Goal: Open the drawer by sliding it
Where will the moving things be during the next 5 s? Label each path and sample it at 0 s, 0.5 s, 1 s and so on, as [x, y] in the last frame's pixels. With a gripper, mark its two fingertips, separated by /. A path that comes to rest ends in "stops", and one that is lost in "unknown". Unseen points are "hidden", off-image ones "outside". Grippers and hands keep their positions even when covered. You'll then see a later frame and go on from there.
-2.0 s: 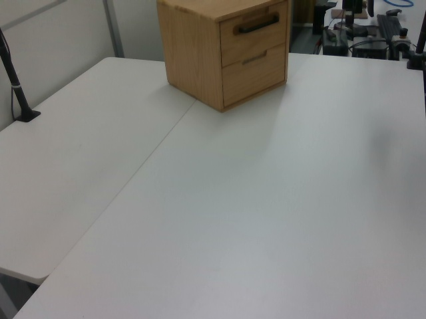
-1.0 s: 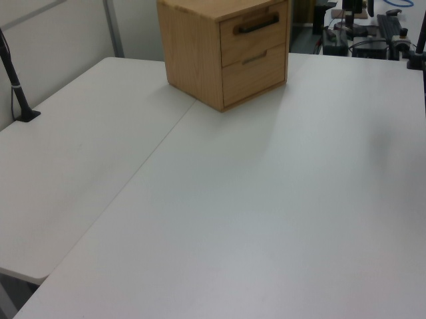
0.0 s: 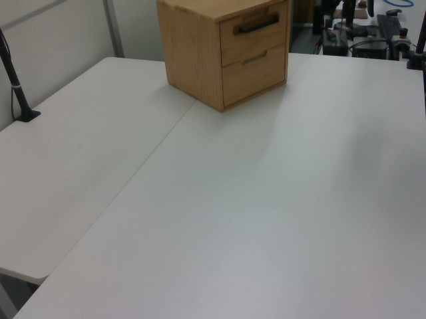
gripper: [345, 17]/[329, 27] [312, 33]/[285, 35] [296, 37]/[271, 25] [285, 39]/[266, 23] [280, 37]/[264, 20] [275, 36]/[261, 19] [270, 37]/[260, 25] [267, 31]/[261, 24] [264, 25]/[263, 24] [267, 31]/[259, 20] [268, 33]/[259, 20]

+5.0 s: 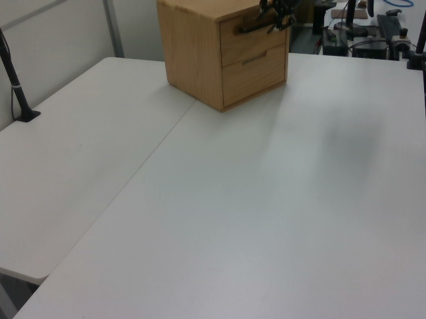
wooden drawer with black handle: [249, 33] [249, 33] [249, 33] [249, 33] [249, 33] [251, 34] [254, 36] [258, 38] [264, 40] [269, 41] [273, 43]
gripper: [268, 33]/[259, 20] [267, 32]/[259, 22] [266, 33]/[259, 25] [262, 31]/[258, 27] [262, 30]/[259, 27] [264, 31]/[261, 27] [270, 32]/[266, 29] [278, 35]/[274, 32] [292, 40]/[287, 37] [299, 42]/[294, 40] [306, 43]/[301, 42]

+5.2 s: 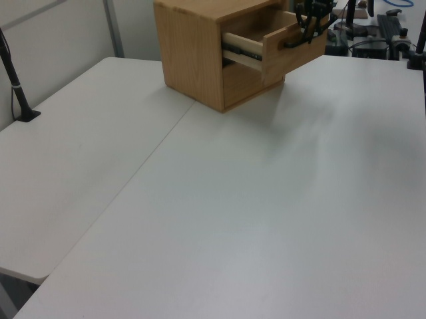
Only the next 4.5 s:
wooden cabinet: [220, 47] [216, 48] [210, 52] stops
gripper: [308, 44]/[303, 42] [314, 45]/[309, 44] [318, 46]/[313, 46] [319, 47]/[314, 46] [326, 50]/[302, 48] [326, 44]/[299, 42] [321, 41]/[297, 43] [321, 39]/[303, 48] [326, 37]/[312, 48] [328, 34]/[315, 44]

